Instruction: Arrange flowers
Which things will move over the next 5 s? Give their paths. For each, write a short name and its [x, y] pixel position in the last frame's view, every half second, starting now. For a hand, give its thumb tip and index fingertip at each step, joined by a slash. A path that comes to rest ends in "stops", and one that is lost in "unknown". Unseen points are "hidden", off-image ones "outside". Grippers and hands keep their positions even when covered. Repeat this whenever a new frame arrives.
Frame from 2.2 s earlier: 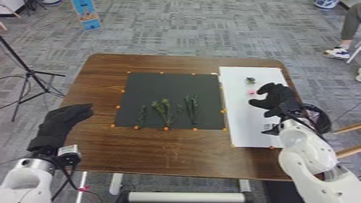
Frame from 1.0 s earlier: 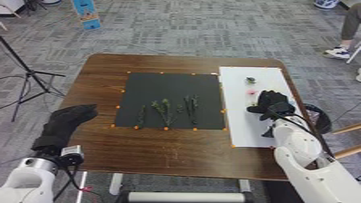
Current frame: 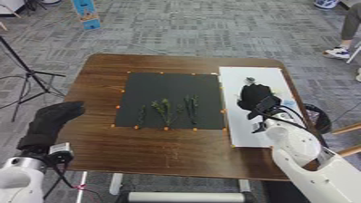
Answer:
white flower: [241, 99] [194, 93] [160, 92] [146, 98] [132, 105] [129, 104] [132, 104] [135, 109] [137, 113] stops
left hand: [85, 110]/[83, 102] [69, 100]/[65, 91] [62, 95]/[57, 86] [67, 98]/[63, 89] [72, 101]/[69, 92] [87, 94]/[85, 86] [93, 88]/[90, 80] [87, 87]/[84, 78] [80, 91]/[77, 82] [72, 100]/[69, 92] [68, 105]/[65, 97]
right hand: [237, 103]/[241, 98] [193, 98]/[195, 92] [161, 98]/[161, 91] [148, 103]/[146, 96] [134, 109]/[130, 101] [131, 108]/[127, 100] [133, 107]/[130, 97] [135, 109]/[132, 97] [134, 111]/[132, 96] [130, 111]/[131, 95] [128, 110]/[132, 93]

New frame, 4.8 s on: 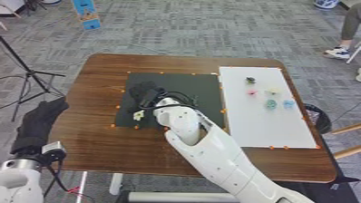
white flower: [139, 115] [139, 115] [139, 115] [139, 115] [135, 114] [133, 112] [133, 109] stops
left hand: [68, 105]/[65, 97] [68, 105]/[65, 97] [73, 102]/[71, 94] [75, 101]/[72, 92] [77, 100]/[74, 92] [77, 100]/[74, 91] [74, 100]/[71, 91] [70, 102]/[68, 94] [67, 105]/[64, 97] [61, 105]/[58, 96] [63, 103]/[60, 95]
right hand: [128, 111]/[131, 94] [127, 109]/[133, 91] [131, 114]/[138, 99] [129, 117]/[136, 103] [123, 116]/[130, 103] [123, 113]/[128, 99] [136, 102]/[142, 86] [178, 89]/[186, 74] [236, 80]/[245, 67] [258, 97]/[271, 86] [260, 105]/[274, 95]

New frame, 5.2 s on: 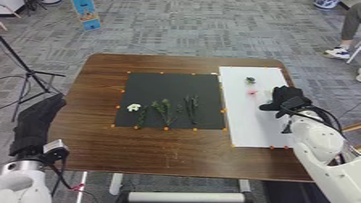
pale teal flower: [271, 104] [271, 104] [264, 100] [208, 91] [170, 88] [150, 89] [147, 90] [144, 91] [141, 101] [140, 99] [140, 98]
left hand: [65, 102]/[62, 94] [68, 101]/[64, 92] [63, 98]/[59, 89] [63, 95]/[60, 86] [69, 94]/[67, 85] [77, 93]/[74, 84] [78, 92]/[75, 83] [79, 92]/[76, 82] [78, 91]/[75, 82] [71, 98]/[67, 89] [63, 99]/[58, 89]
right hand: [259, 107]/[273, 97] [265, 108]/[271, 101] [260, 105]/[264, 99] [207, 96]/[208, 89] [170, 94]/[168, 85] [152, 95]/[148, 86] [148, 96]/[144, 87] [146, 97]/[142, 87] [144, 103]/[141, 91] [146, 103]/[142, 89] [165, 84]/[165, 66]

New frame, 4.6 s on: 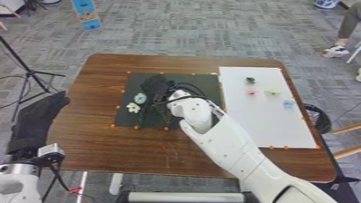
blue flower: [289, 104] hidden hidden hidden [289, 104] [289, 104] [290, 103] [284, 95] [241, 77] [185, 80] [160, 83]
left hand: [69, 100]/[65, 91] [61, 98]/[56, 89] [56, 97]/[50, 87] [58, 98]/[52, 88] [60, 99]/[56, 90] [63, 97]/[58, 88] [64, 98]/[59, 89] [62, 99]/[58, 90] [58, 99]/[53, 90] [68, 94]/[64, 85] [73, 91]/[70, 82]
right hand: [147, 102]/[142, 89] [169, 79]/[171, 61] [196, 64]/[204, 42] [239, 81]/[249, 61] [269, 99]/[280, 83] [279, 110]/[289, 97] [285, 110]/[293, 99] [280, 99]/[284, 92] [240, 81]/[242, 73] [186, 86]/[186, 76] [161, 89]/[160, 79]

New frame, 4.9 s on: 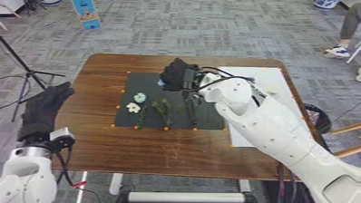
blue flower: [162, 82] [151, 86] [147, 88] [148, 92] [145, 100] [145, 100] [145, 100] [145, 100] [147, 101] [153, 100] [158, 98]
left hand: [73, 91]/[71, 82] [73, 90]/[70, 81] [72, 90]/[68, 81] [68, 91]/[64, 82] [64, 92]/[60, 82] [61, 94]/[56, 85] [68, 96]/[64, 86] [67, 96]/[63, 86] [68, 95]/[64, 86] [73, 96]/[69, 86] [78, 96]/[75, 87]
right hand: [163, 88]/[162, 78] [152, 91]/[150, 81] [148, 93]/[146, 83] [152, 97]/[151, 86] [154, 102]/[153, 90] [155, 101]/[154, 90] [149, 100]/[146, 87] [141, 105]/[138, 93] [144, 107]/[140, 97] [149, 101]/[146, 89] [154, 95]/[152, 81]

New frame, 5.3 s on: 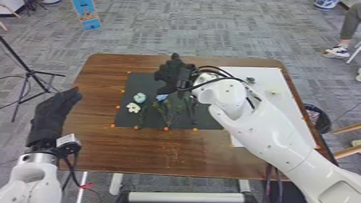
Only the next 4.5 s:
pink flower: hidden hidden [252, 92] [252, 92] [252, 92] [248, 86] [215, 76] hidden hidden hidden
right hand: [157, 92]/[156, 77] [214, 84]/[219, 72] [246, 83]/[253, 74] [245, 91]/[250, 82] [247, 95]/[251, 86] [244, 87]/[248, 81] [210, 75]/[215, 69] [181, 76]/[185, 70] [166, 85]/[168, 79] [156, 90]/[158, 84]

